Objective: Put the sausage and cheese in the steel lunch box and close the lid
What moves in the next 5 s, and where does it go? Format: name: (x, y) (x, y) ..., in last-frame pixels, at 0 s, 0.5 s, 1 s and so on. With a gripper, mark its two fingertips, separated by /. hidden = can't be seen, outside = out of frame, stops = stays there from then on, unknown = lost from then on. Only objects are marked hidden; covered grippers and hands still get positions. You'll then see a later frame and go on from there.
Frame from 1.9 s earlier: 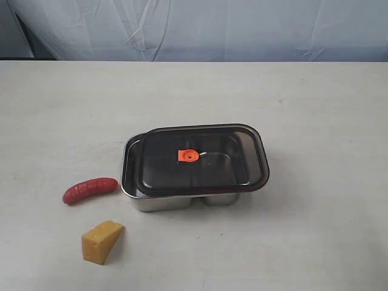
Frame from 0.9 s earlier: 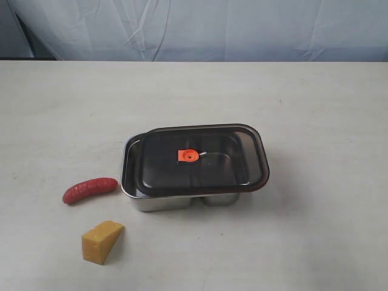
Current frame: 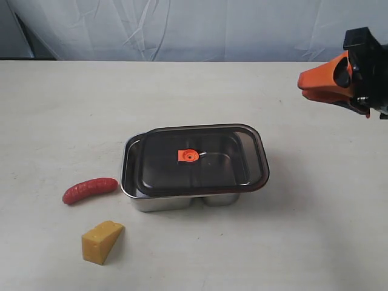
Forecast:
translucent lid with orange seal: (202, 160) (202, 160) (202, 160) (201, 160) (196, 158) (199, 147) (234, 91) (312, 59) (311, 119) (310, 178) (304, 237)
robot's right gripper: (296, 81)/(306, 94) (279, 114)/(289, 128) (266, 134)/(274, 148) (245, 151)/(253, 164) (244, 155)/(248, 160) (242, 137)/(245, 143) (267, 69)/(271, 72) (333, 42)/(343, 40) (304, 130)/(311, 122) (308, 198)/(314, 187) (298, 271)/(302, 257)

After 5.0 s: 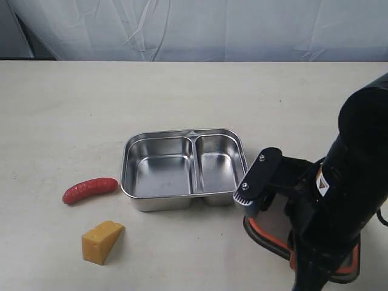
translucent lid with orange seal: (304, 237) (291, 235) (286, 235) stops
red sausage: (90, 189) (90, 189) (90, 189) (90, 189) (90, 189) (90, 189) (90, 189) (90, 189) (91, 189) (134, 142) (159, 157)
robot's left gripper: outside outside outside outside outside outside (54, 144)/(70, 166) (81, 168)/(92, 193) (88, 186)/(94, 201) (130, 129)/(140, 144) (141, 133)/(157, 152)
robot's right gripper: (298, 271)/(302, 257) (281, 271)/(288, 250) (283, 247)/(285, 244) (276, 216)/(276, 216) (266, 202)/(266, 202) (261, 191)/(261, 191) (264, 197)/(264, 197) (265, 200)/(265, 200) (267, 205)/(268, 205) (266, 202)/(266, 202) (269, 211)/(270, 211)

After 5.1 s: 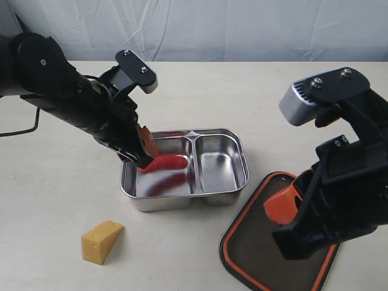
red sausage: (162, 163) (165, 167) (164, 170) stops
yellow cheese wedge: (101, 241) (101, 241) (101, 241) (101, 241) (102, 242) (90, 253) (164, 129) (222, 149) (218, 177) stops
robot's left gripper: (140, 132)/(158, 153) (97, 180)/(114, 204) (93, 211)/(120, 231) (88, 222)/(115, 241) (90, 240)/(108, 253) (75, 253)/(92, 267) (152, 128)/(170, 137) (211, 149)/(227, 160) (210, 149)/(225, 162) (186, 121)/(186, 121) (102, 101)/(103, 101)
robot's right gripper: (270, 212)/(270, 212) (272, 219)/(273, 219) (272, 219)/(273, 219) (272, 218)/(272, 218) (271, 217)/(271, 216) (272, 216)/(272, 216) (268, 201)/(269, 201) (335, 193)/(335, 193) (364, 195)/(365, 195) (355, 200)/(369, 199) (341, 180)/(370, 179)

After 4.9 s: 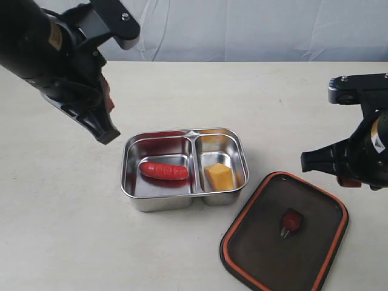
translucent lid with orange seal: (286, 235) (286, 235) (288, 238) (292, 241) (299, 240) (303, 236) (307, 225) (299, 210) (281, 201) (259, 189) (239, 170)
robot's left gripper: (107, 106)/(107, 106) (102, 104)/(103, 105) (98, 118)/(99, 119) (98, 125)/(99, 126) (100, 130)/(100, 130) (108, 127)/(108, 127) (132, 125)/(135, 128) (165, 129)/(185, 135) (206, 142)/(221, 144) (209, 147)/(223, 150) (211, 148)/(219, 150)
robot's right gripper: (341, 179)/(372, 177) (339, 197)/(364, 197) (327, 219)/(351, 218) (342, 222)/(351, 221) (353, 217)/(356, 217) (358, 209)/(361, 209) (363, 192)/(366, 192) (367, 171)/(370, 171) (338, 162)/(340, 162) (318, 152)/(321, 152) (303, 141)/(305, 142)

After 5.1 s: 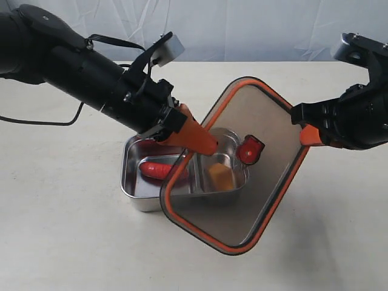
translucent lid with orange seal: (236, 165) (234, 159) (218, 103) (204, 93) (190, 98) (179, 103) (180, 112) (180, 120) (177, 137) (170, 152) (169, 160)
robot's left gripper: (212, 147)/(216, 149) (209, 141)/(213, 143) (195, 92)/(201, 95) (129, 56)/(136, 64) (145, 76)/(149, 88) (171, 104)/(173, 115) (178, 112)/(179, 123) (181, 123)/(182, 134) (172, 140)/(173, 150) (171, 165)/(171, 176) (175, 177)/(175, 202)
robot's right gripper: (300, 139)/(302, 139) (287, 136)/(307, 138) (322, 97)/(347, 97) (351, 87)/(378, 86) (350, 93)/(377, 92) (351, 101)/(378, 99) (352, 107)/(379, 104) (355, 109)/(382, 105) (355, 113)/(382, 110) stops

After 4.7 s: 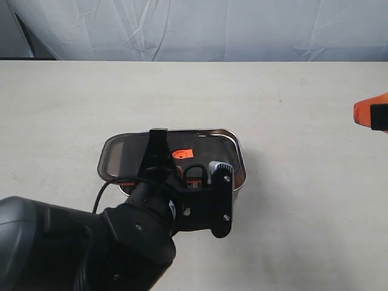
translucent lid with orange seal: (168, 158) (169, 162) (171, 166) (172, 169) stops
robot's left gripper: (172, 172)/(172, 182) (176, 177)/(176, 213) (170, 179)/(171, 214) (163, 185)/(164, 221) (155, 184)/(155, 221) (147, 185)/(157, 225) (150, 173)/(152, 176) (76, 152)/(76, 152) (70, 185)/(71, 185) (92, 198)/(93, 198) (102, 200)/(102, 200)

